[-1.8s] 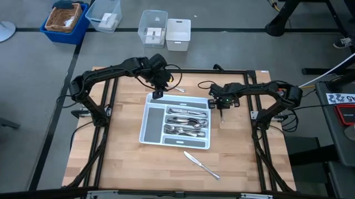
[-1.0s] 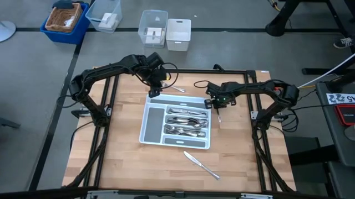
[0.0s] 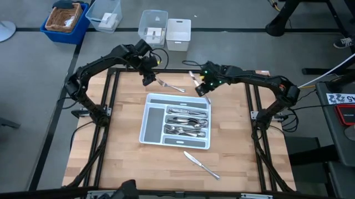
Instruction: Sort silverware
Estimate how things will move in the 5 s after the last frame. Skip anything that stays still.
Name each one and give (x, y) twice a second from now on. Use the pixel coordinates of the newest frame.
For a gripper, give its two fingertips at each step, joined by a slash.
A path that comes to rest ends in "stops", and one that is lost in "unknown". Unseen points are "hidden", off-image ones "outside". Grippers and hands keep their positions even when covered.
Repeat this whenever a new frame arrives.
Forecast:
silver table knife: (200, 87) (193, 103) (188, 111) stops
silver fork: (171, 86) (171, 86) (171, 86) (171, 86) (171, 86) (171, 86) (171, 85) (176, 99) (181, 113) (185, 127) (186, 131)
robot's left gripper: (155, 77)/(156, 80) (154, 75)/(154, 78) (154, 75)/(154, 78) (155, 73)/(156, 76) (173, 74)/(173, 78) (171, 85)/(171, 88) (170, 86)/(170, 86) (170, 84)/(170, 84) (180, 114)/(180, 114) (187, 131)/(187, 132) (185, 130)/(185, 132)
robot's right gripper: (201, 90)/(202, 90) (188, 105)/(189, 104) (188, 114)/(188, 113) (190, 115)/(191, 111) (198, 103)/(199, 98) (209, 91)/(210, 87) (208, 96)/(210, 92) (206, 112)/(207, 108) (208, 128)/(210, 124) (213, 154)/(215, 149) (212, 165)/(213, 160)

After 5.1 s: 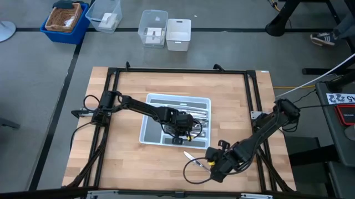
robot's left gripper: (185, 131)/(185, 132) (186, 128)/(186, 132) (187, 127)/(187, 131) (175, 129)/(174, 134) (167, 135)/(166, 139) (162, 134)/(161, 138) (162, 134)/(161, 138) (161, 133)/(159, 138) (160, 133)/(158, 137) (158, 132)/(157, 137) (153, 128)/(152, 132)
robot's right gripper: (212, 165)/(213, 160) (211, 165)/(212, 160) (211, 165)/(212, 160) (208, 162)/(211, 158) (204, 167)/(206, 163) (205, 169)/(207, 165) (202, 169)/(204, 165) (202, 167)/(205, 163) (205, 164)/(206, 163) (204, 166)/(204, 165) (202, 170)/(203, 168)

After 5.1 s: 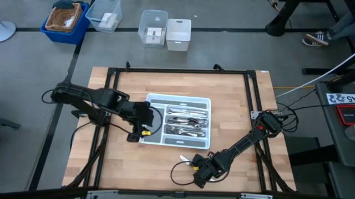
silver table knife: (198, 168) (187, 158) (175, 148) (179, 125) (186, 105) (187, 109) stops
robot's left gripper: (152, 126)/(151, 131) (147, 123)/(145, 127) (139, 118)/(138, 122) (136, 99)/(136, 104) (135, 91)/(136, 95) (134, 85)/(135, 89) (133, 83)/(135, 88) (133, 84)/(135, 88) (133, 84)/(135, 88) (132, 85)/(133, 90) (127, 90)/(128, 94)
robot's right gripper: (201, 172)/(201, 170) (187, 171)/(187, 170) (176, 157)/(176, 155) (187, 119)/(187, 117) (189, 105)/(189, 103) (191, 109)/(191, 108) (192, 110)/(192, 109) (192, 112)/(192, 108) (191, 108)/(192, 103) (196, 91)/(196, 85) (216, 84)/(217, 77)

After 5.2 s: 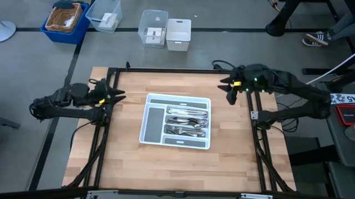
robot's left gripper: (126, 92)/(126, 96) (126, 93)/(127, 97) (128, 98)/(128, 102) (134, 105)/(133, 110) (140, 110)/(140, 114) stops
robot's right gripper: (218, 86)/(221, 81) (215, 93)/(217, 89) (216, 103)/(217, 99) (215, 107)/(216, 103) (217, 112)/(217, 108) (222, 112)/(222, 108) (223, 108)/(224, 104) stops

